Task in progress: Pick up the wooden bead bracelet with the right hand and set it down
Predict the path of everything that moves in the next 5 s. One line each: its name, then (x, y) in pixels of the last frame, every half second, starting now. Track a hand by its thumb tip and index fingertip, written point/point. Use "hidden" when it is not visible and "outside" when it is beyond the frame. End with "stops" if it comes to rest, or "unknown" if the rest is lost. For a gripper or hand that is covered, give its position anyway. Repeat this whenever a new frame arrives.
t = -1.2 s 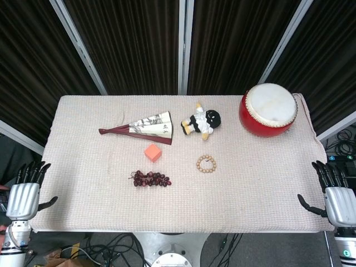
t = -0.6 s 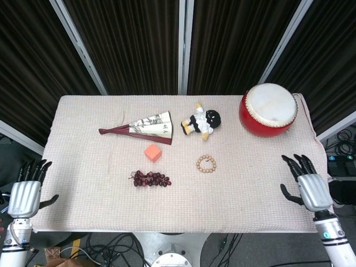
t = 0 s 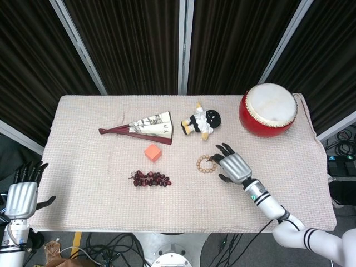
wooden bead bracelet: (206, 164) (206, 164) (207, 165) (209, 166) (217, 164) (225, 164) (229, 168) (229, 165) (226, 162) stops
right robot hand: (219, 175)/(209, 160) (214, 173)/(206, 162) (211, 173)/(207, 166) (212, 170)/(210, 167) (220, 165)/(215, 162) (224, 165)/(215, 164) (222, 168)/(212, 170) (214, 160)/(218, 175) (212, 157)/(215, 172) stops

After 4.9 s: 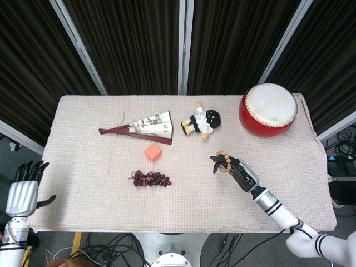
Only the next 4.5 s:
wooden bead bracelet: (224, 161) (226, 162) (226, 161) (229, 165) (231, 164) (230, 165) (230, 163) (233, 160) (230, 161) (222, 177)
right robot hand: (210, 157)/(214, 172) (213, 158)/(217, 174) (214, 157)/(217, 173) (215, 161)/(222, 177) (217, 161)/(225, 177) (217, 162)/(226, 177) (221, 159)/(226, 175) (229, 157)/(231, 171) (236, 163)/(235, 164) (240, 166)/(241, 142)

